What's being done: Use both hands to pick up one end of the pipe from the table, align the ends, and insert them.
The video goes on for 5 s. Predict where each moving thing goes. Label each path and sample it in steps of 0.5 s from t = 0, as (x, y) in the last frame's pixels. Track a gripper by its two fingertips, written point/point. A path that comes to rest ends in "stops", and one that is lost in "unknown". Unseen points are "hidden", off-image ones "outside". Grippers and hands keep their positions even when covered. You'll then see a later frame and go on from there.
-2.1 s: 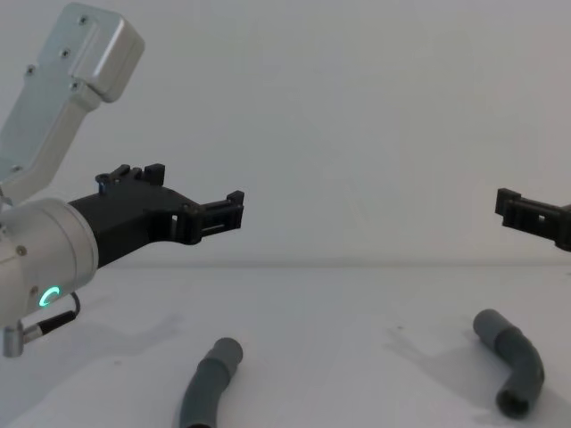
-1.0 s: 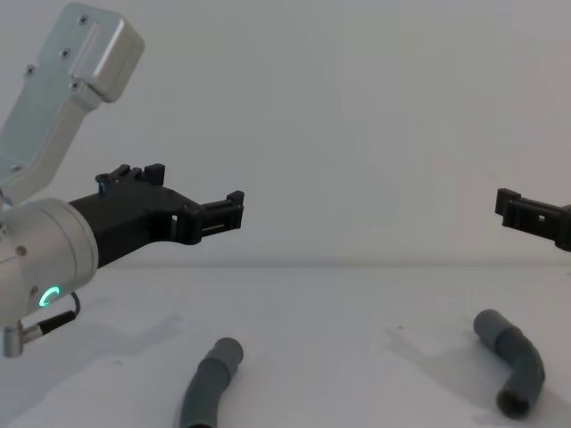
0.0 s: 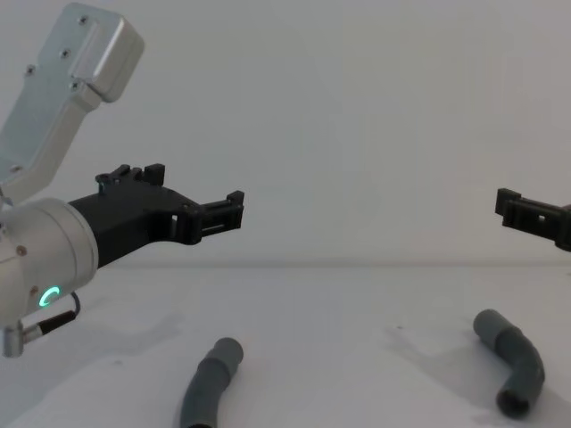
left gripper: (236, 209)/(155, 180) (237, 210)/(156, 181) (243, 223)/(163, 195) (253, 258)/(173, 231) (253, 298)/(170, 271) (251, 331)/(165, 304) (256, 350)/(169, 325) (260, 361)/(171, 340) (265, 359)/(176, 343) (266, 372)/(178, 360) (266, 378)/(180, 367)

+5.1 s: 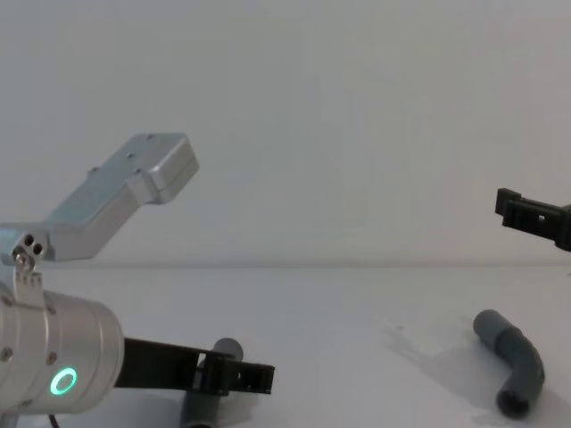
left gripper: (266, 379)/(180, 368) (264, 378)/(180, 368) (254, 377)/(195, 369) (245, 375)/(209, 370) (241, 374)/(215, 371) stops
right gripper: (504, 202)/(569, 181) (504, 202)/(569, 181) (504, 203)/(569, 181) (504, 203)/(569, 182) (496, 227)/(569, 208) (484, 264)/(567, 247) (481, 286)/(562, 275) (478, 309)/(558, 303) (478, 329)/(557, 327) (483, 346)/(561, 343) (488, 353)/(560, 349)

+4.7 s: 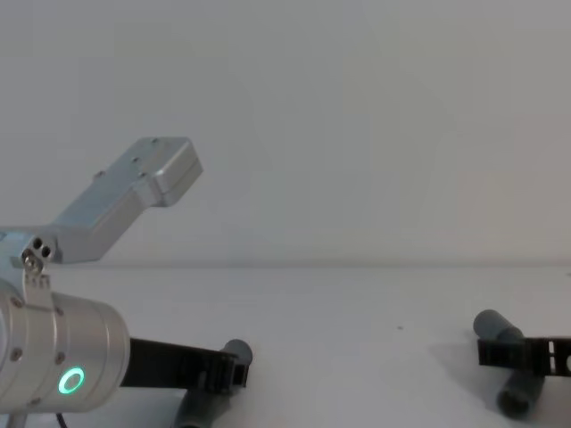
gray corrugated pipe with white connector: (212, 385) (212, 385) (212, 385) (212, 385) (212, 385) (212, 385) (212, 385) (206, 379) (205, 363) (210, 343) (216, 324)
gray corrugated pipe with socket: (517, 360) (517, 360) (524, 358) (528, 358) (528, 358) (529, 345) (536, 300) (547, 264) (551, 262) (551, 271) (551, 281)
left gripper: (241, 374)/(215, 371) (241, 374)/(215, 371) (241, 374)/(215, 371) (241, 374)/(215, 371) (241, 374)/(215, 371) (241, 374)/(215, 371) (241, 374)/(215, 371) (237, 367)/(212, 361) (239, 352)/(214, 341) (245, 335)/(222, 319) (252, 318)/(230, 298)
right gripper: (484, 352)/(562, 349) (491, 353)/(558, 350) (511, 353)/(546, 350) (521, 354)/(542, 350) (522, 354)/(542, 350) (522, 342)/(543, 337) (536, 301)/(554, 293) (545, 266)/(563, 256) (548, 265)/(565, 253) (554, 278)/(568, 262) (559, 292)/(569, 272)

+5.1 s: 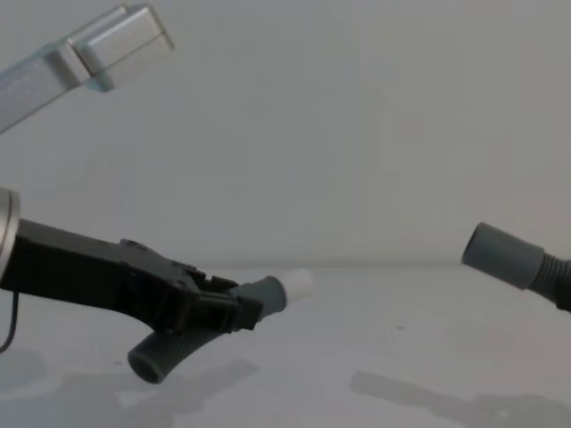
gray corrugated pipe with white connector: (217, 320) (217, 320) (217, 321) (220, 324) (227, 332) (233, 339) (241, 349) (249, 355) (252, 356) (252, 360) (255, 360)
gray corrugated pipe with socket: (551, 283) (551, 307) (551, 332) (553, 348) (558, 350) (562, 352) (561, 358) (556, 371) (552, 383) (549, 384) (542, 381)
left gripper: (253, 315)/(231, 293) (252, 317)/(234, 294) (251, 320)/(237, 295) (254, 325)/(242, 298) (261, 333)/(251, 305) (269, 341)/(260, 312) (276, 351)/(268, 322) (282, 359)/(277, 329) (284, 361)/(280, 330) (284, 365)/(281, 334) (287, 366)/(283, 335)
right gripper: (560, 294)/(569, 274) (562, 319)/(569, 296) (563, 344)/(568, 319) (565, 361)/(567, 334) (568, 365)/(569, 338) (569, 369)/(569, 342) (569, 375)/(569, 346) (569, 386)/(569, 355) (569, 396)/(566, 365) (568, 398)/(562, 366) (560, 396)/(554, 364)

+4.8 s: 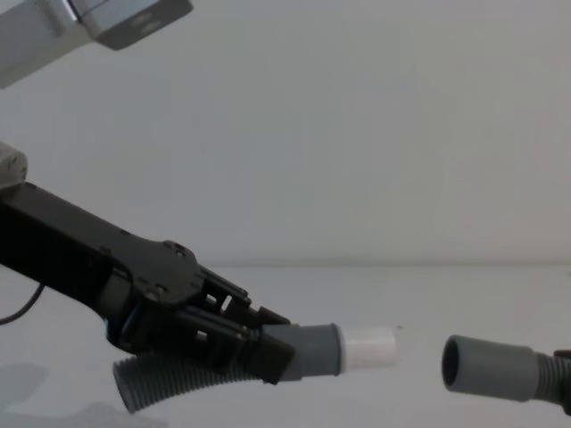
gray corrugated pipe with white connector: (252, 361) (259, 359) (263, 360) (270, 352) (278, 353) (270, 355) (271, 349) (272, 359) (264, 366) (260, 364) (256, 362)
gray corrugated pipe with socket: (547, 382) (535, 379) (525, 368) (521, 376) (522, 374) (523, 368) (522, 375) (517, 380) (517, 374) (514, 375) (510, 375)
left gripper: (285, 366)/(281, 335) (291, 364)/(287, 334) (296, 365)/(292, 335) (302, 357)/(298, 327) (309, 358)/(305, 328) (302, 360)/(297, 330) (302, 354)/(299, 325) (303, 366)/(301, 335) (296, 373)/(294, 342) (292, 370)/(289, 340) (287, 368)/(285, 338)
right gripper: (566, 397)/(559, 365) (551, 395)/(546, 362) (539, 383)/(534, 351) (533, 390)/(529, 358) (532, 388)/(529, 356) (535, 383)/(531, 352) (534, 391)/(529, 358) (531, 395)/(525, 361) (530, 390)/(525, 357) (526, 390)/(521, 357) (523, 390)/(517, 358)

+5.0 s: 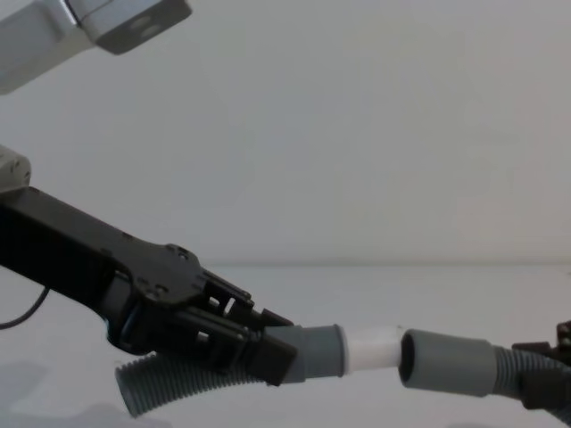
gray corrugated pipe with white connector: (256, 362) (256, 363) (254, 363) (252, 363) (244, 364) (239, 363) (241, 363) (241, 366) (241, 367) stops
gray corrugated pipe with socket: (510, 375) (505, 372) (501, 370) (499, 366) (494, 366) (491, 368) (488, 371) (487, 370) (487, 365) stops
left gripper: (287, 368)/(285, 338) (288, 370)/(285, 340) (287, 371)/(285, 341) (285, 370)/(282, 340) (276, 371)/(274, 340) (272, 370)/(269, 339) (273, 369)/(271, 338) (275, 372)/(272, 341) stops
right gripper: (523, 390)/(517, 358) (517, 385)/(512, 353) (512, 383)/(507, 351) (509, 379)/(503, 348) (505, 378)/(500, 348) (502, 380)/(498, 350) (500, 384)/(495, 352) (498, 382)/(493, 350) (497, 376)/(492, 345) stops

